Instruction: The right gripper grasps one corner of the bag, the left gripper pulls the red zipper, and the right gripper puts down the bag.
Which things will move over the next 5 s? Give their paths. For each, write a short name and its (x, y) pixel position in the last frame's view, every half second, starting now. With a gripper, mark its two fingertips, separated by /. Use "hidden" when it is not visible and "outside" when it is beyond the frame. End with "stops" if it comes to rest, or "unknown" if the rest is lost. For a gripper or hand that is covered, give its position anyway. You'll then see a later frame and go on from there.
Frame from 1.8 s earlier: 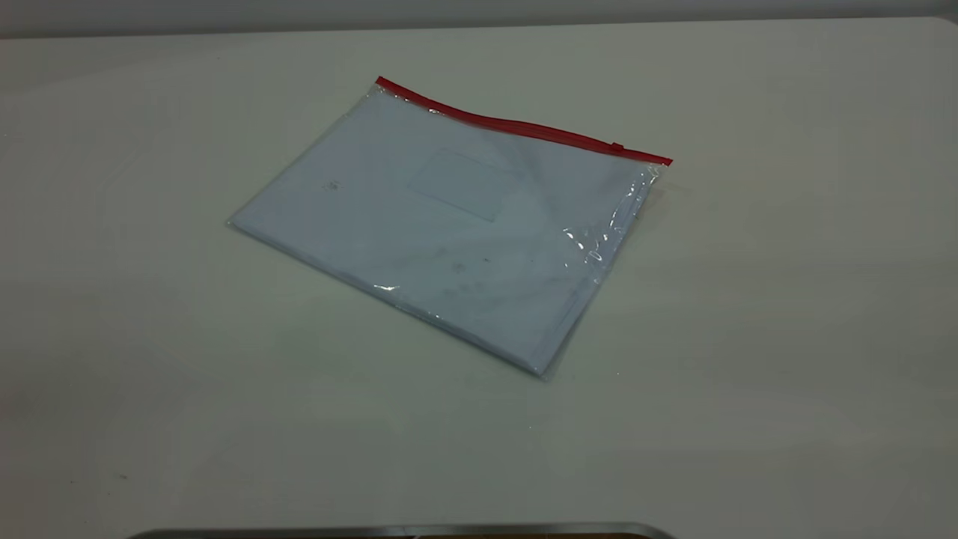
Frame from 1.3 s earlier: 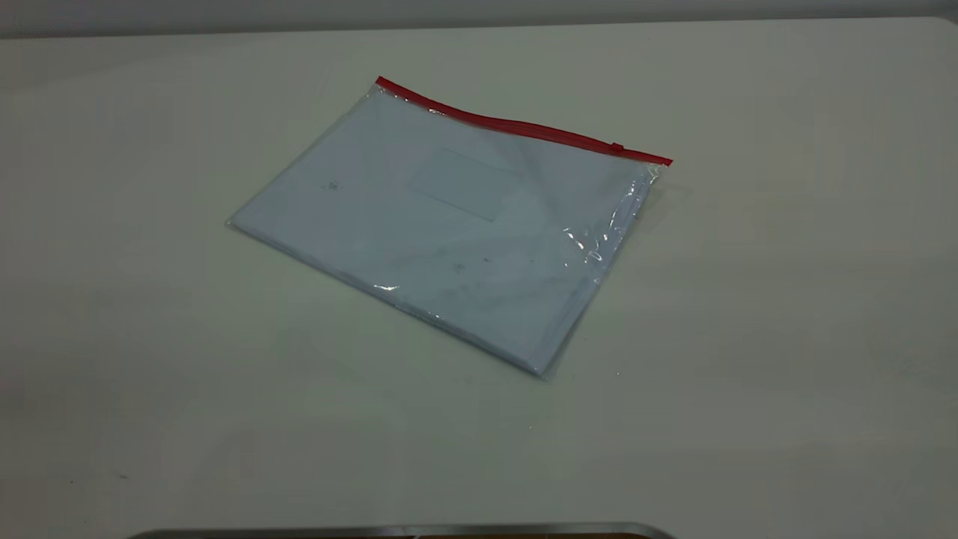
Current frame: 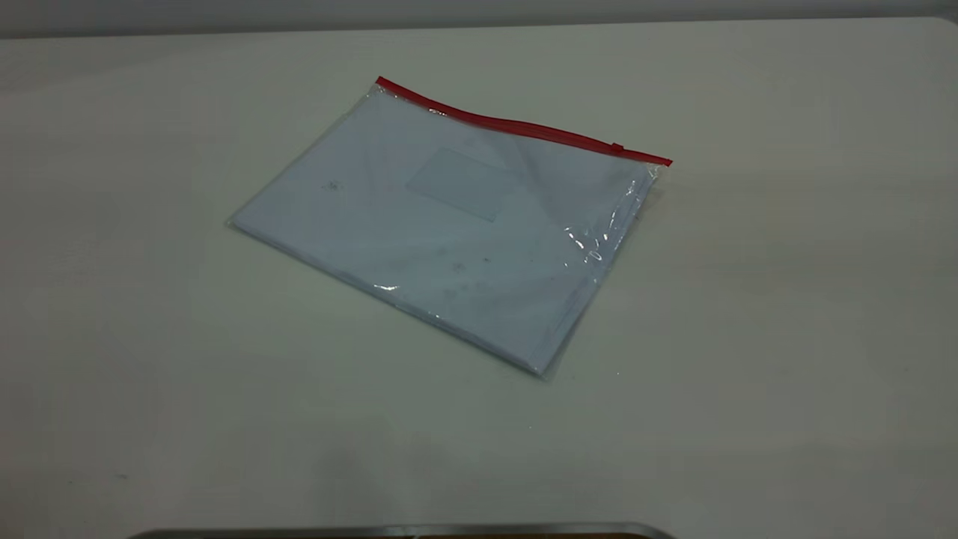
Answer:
clear plastic bag with red zipper: (455, 219) (455, 219) (455, 219) (455, 219) (455, 219) (454, 218) (455, 216) (446, 236) (408, 305) (384, 336) (380, 332)
robot's left gripper: outside outside outside outside outside outside outside outside/(356, 19) (450, 67)/(466, 95) (485, 100)/(502, 125) (485, 129)/(499, 155)
robot's right gripper: outside outside (831, 145)/(897, 152) (685, 190)/(726, 195) (646, 193)/(680, 198) (613, 177)/(640, 189) (592, 188)/(609, 193) (590, 169)/(590, 169) (523, 222)/(523, 221) (512, 213)/(512, 212) (499, 196)/(499, 195)

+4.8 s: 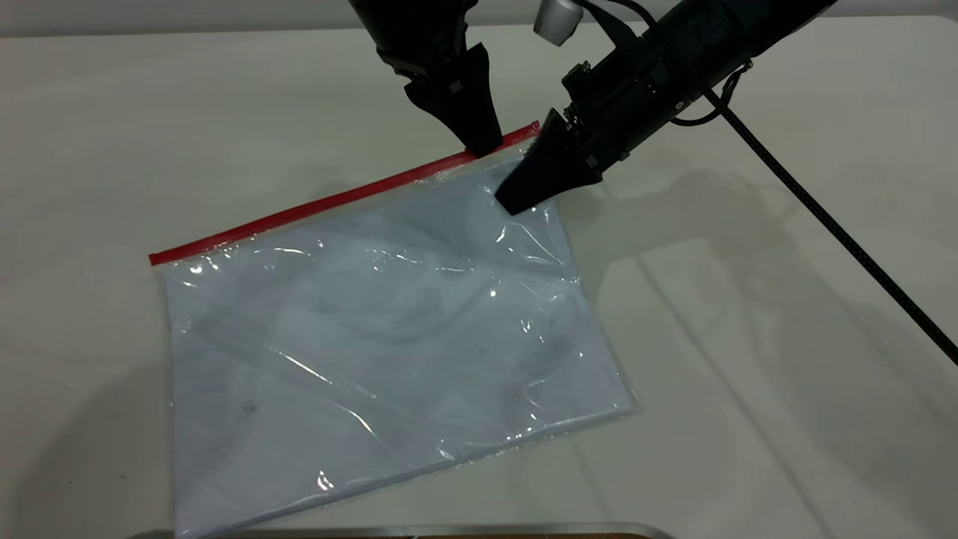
clear plastic bag with red zipper: (380, 332) (381, 331) (381, 330) (403, 318) (452, 293) (473, 273) (483, 257) (480, 249) (483, 265) (481, 290) (481, 290)
robot's left gripper: (484, 123)/(499, 148) (486, 132)/(498, 153) (486, 148)/(494, 162) (489, 153)/(490, 156) (482, 150)/(484, 153) (454, 144)/(456, 147) (376, 140)/(378, 142) (311, 135)/(312, 137) (283, 138)/(286, 142) (248, 73)/(277, 91) outside
robot's right gripper: (503, 201)/(503, 200) (498, 196)/(498, 194) (498, 195)/(498, 194) (500, 196)/(500, 195) (564, 162)/(564, 161) (622, 139)/(622, 139) (621, 133)/(621, 133) (618, 128)/(619, 128) (620, 130)/(621, 130) (656, 84)/(670, 77) outside

